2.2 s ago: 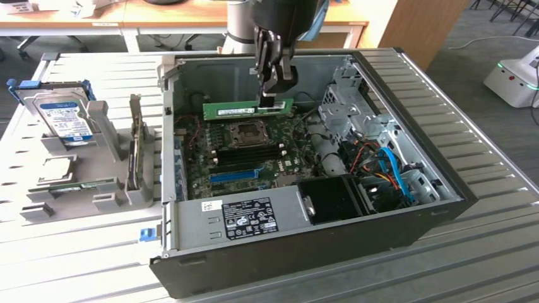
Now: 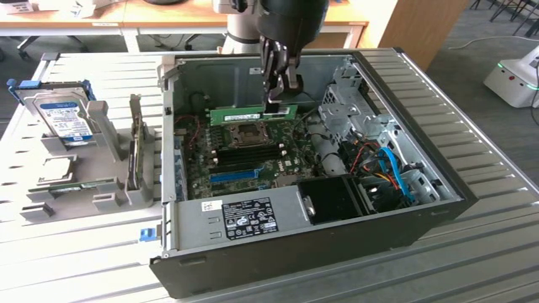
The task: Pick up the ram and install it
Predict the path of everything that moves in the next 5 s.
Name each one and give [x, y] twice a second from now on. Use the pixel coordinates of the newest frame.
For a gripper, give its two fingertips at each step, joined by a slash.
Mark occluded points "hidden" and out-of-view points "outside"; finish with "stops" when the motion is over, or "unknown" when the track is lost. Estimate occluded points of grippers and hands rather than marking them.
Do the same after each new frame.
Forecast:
green RAM stick: [253, 114] [255, 114] [256, 114] [255, 111] [253, 108] [252, 105] [251, 102] stops
black robot gripper: [272, 113]/[273, 109] [273, 113]/[274, 109] [275, 113]/[275, 109] [273, 109]/[274, 106] [271, 106]/[272, 103] [270, 103]/[271, 99] [268, 98]/[269, 95] [266, 95]/[267, 92] stops

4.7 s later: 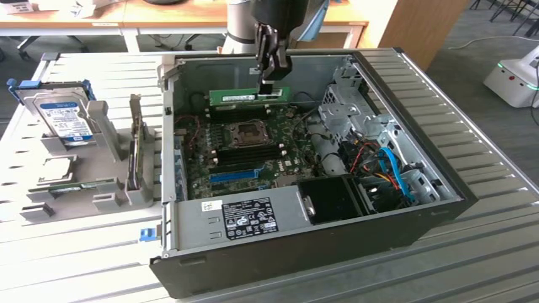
green RAM stick: [249, 97] [249, 99] [248, 102] [248, 103] [248, 105] [248, 107] [249, 108] [249, 109] stops
black robot gripper: [265, 93]/[266, 90] [265, 96]/[266, 93] [264, 98]/[265, 95] [264, 100]/[265, 97] [264, 102]/[265, 99] [264, 104]/[265, 101] [264, 105]/[265, 102] stops

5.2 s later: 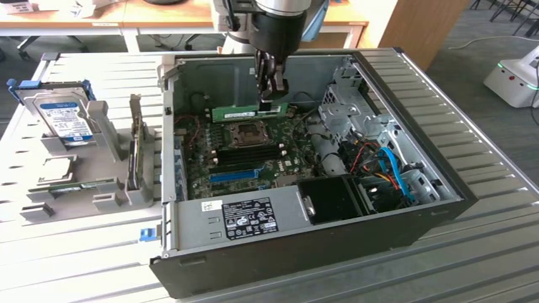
green RAM stick: [250, 113] [250, 115] [249, 117] [249, 119] [249, 121] [249, 123] [248, 125] [248, 127] [248, 129] [248, 131] [248, 134]
black robot gripper: [265, 110]/[266, 107] [265, 113]/[266, 109] [265, 115]/[266, 112] [264, 117]/[265, 114] [264, 119]/[265, 116] [264, 121]/[265, 118] [264, 123]/[264, 120] [264, 126]/[264, 122] [263, 128]/[264, 124] [263, 130]/[264, 126] [263, 132]/[264, 129]

